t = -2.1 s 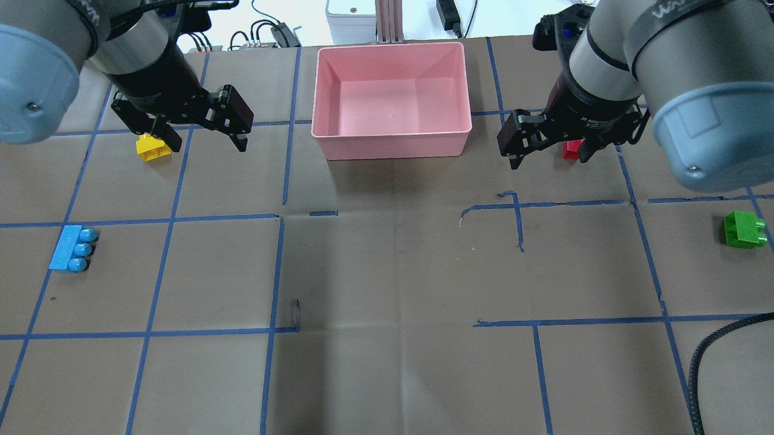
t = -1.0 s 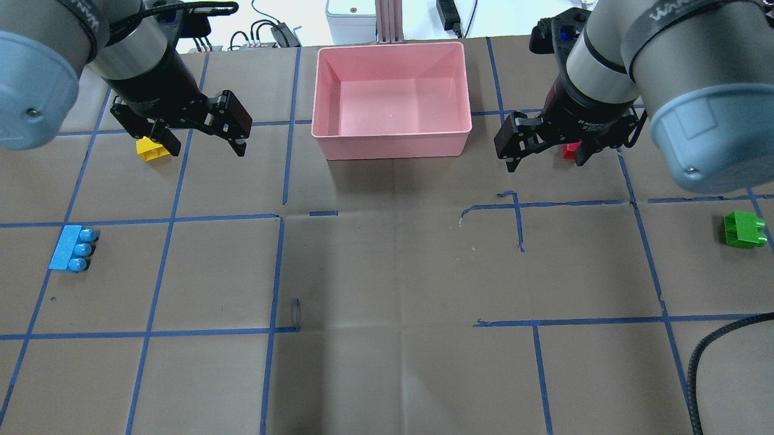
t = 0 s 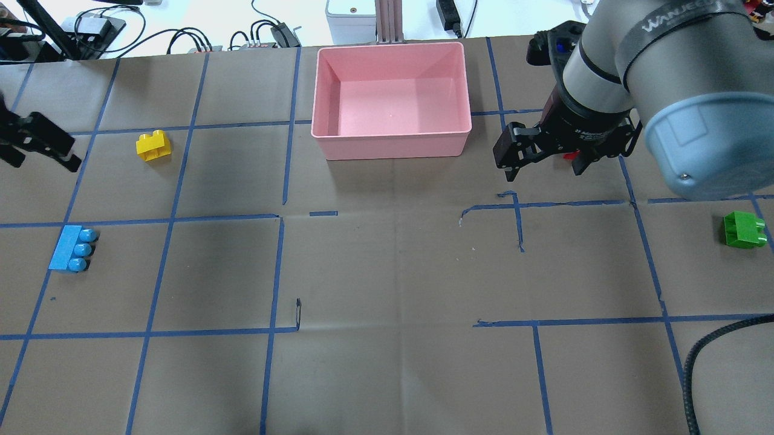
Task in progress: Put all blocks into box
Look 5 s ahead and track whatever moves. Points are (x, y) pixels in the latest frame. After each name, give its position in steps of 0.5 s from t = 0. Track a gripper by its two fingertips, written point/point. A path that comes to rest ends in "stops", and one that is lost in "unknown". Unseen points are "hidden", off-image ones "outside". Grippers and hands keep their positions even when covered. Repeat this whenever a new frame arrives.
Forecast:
blue block: (74, 248) (74, 248) (74, 248) (74, 248) (74, 248) (74, 248) (74, 248) (74, 248) (73, 248) (57, 246) (42, 228)
robot's left gripper: (25, 162)/(78, 166) outside outside/(17, 209) (8, 223)/(48, 221) (40, 234)/(78, 233) (63, 234)/(99, 234) (61, 234)/(97, 235) (61, 237)/(97, 237) (67, 241)/(94, 241) (60, 244)/(85, 245) (34, 225)/(60, 226)
robot's right gripper: (511, 176)/(572, 171) (530, 173)/(589, 160) (667, 161)/(719, 141) (761, 171)/outside (760, 184)/outside (752, 208)/outside (738, 208)/outside (734, 215)/outside (731, 223)/outside (728, 228)/(772, 232) (731, 228)/(767, 232)

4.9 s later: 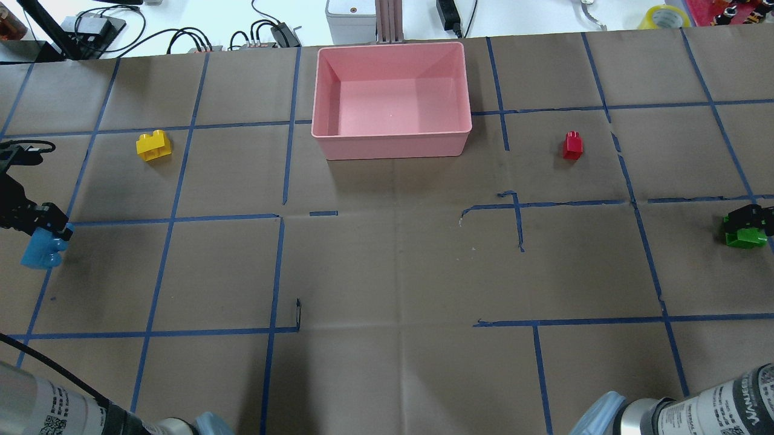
blue block: (46, 244) (31, 186) (93, 109) (214, 70) (308, 58) (337, 77) (347, 105) (348, 112) stops
green block: (744, 230) (752, 226) (770, 187) (702, 113) (599, 69) (482, 63) (427, 70) (413, 107) (411, 119) stops
robot's left gripper: (43, 235)/(69, 236) (29, 175)/(55, 178) (87, 99)/(115, 100) (208, 53)/(238, 50) (299, 50)/(327, 45) (328, 72)/(353, 67) (320, 65)/(357, 57) (249, 43)/(292, 34) (146, 48)/(188, 43) (76, 72)/(113, 77) (83, 72)/(97, 95)
robot's right gripper: (729, 229)/(769, 233) (739, 224)/(770, 227) (768, 187)/outside (714, 100)/(744, 94) (585, 71)/(608, 59) (469, 63)/(486, 50) (413, 74)/(429, 63) (403, 79)/(425, 65) (425, 75)/(450, 60) (512, 80)/(547, 65) (555, 113)/(600, 107)

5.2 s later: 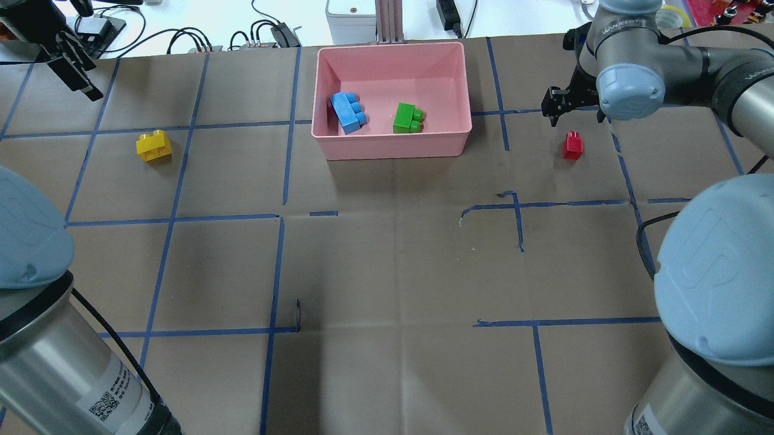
red block: (572, 146) (572, 146) (573, 147) (568, 138) (532, 96) (492, 63) (422, 80) (380, 94) (379, 102) (377, 110) (377, 110)
yellow block: (154, 146) (154, 146) (154, 146) (154, 146) (154, 146) (153, 146) (153, 146) (148, 132) (138, 99) (128, 65) (200, 55)
robot's left gripper: (90, 71)/(98, 98) (119, 82)/(121, 113) (149, 115)/(153, 146) (153, 128)/(157, 158) (152, 130)/(156, 160) (150, 129)/(154, 159) (153, 132)/(156, 159) (150, 131)/(153, 151) (125, 92)/(132, 113) (120, 57)/(137, 72) (185, 49)/(211, 54)
robot's right gripper: (556, 123)/(599, 119) (559, 143)/(599, 142) (557, 149)/(595, 148) (568, 155)/(583, 155) (574, 105)/(591, 105) (469, 63)/(485, 64) (386, 71)/(400, 73) (372, 81)/(407, 89) (404, 69)/(446, 79) (484, 84)/(537, 85) (516, 137)/(582, 135)

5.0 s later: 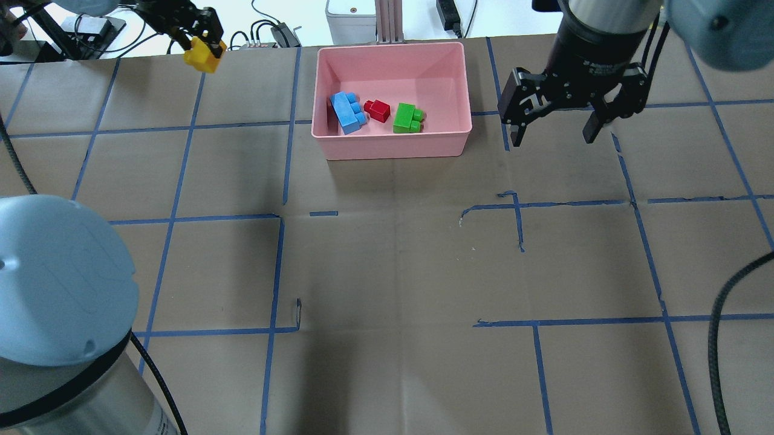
yellow block: (204, 54) (289, 55) (341, 72) (352, 96) (386, 124) (392, 128) stops
robot's left gripper: (192, 49)/(218, 53) (282, 51)/(310, 47) (328, 75)/(356, 71) (335, 89)/(364, 85) (321, 69)/(365, 62) (251, 55)/(301, 52) (191, 108)/(247, 109) (175, 144)/(234, 147) stops
robot's right gripper: (517, 141)/(583, 138) (530, 167)/(598, 165) (547, 164)/(618, 159) (546, 163)/(617, 161) (545, 163)/(615, 160) stops

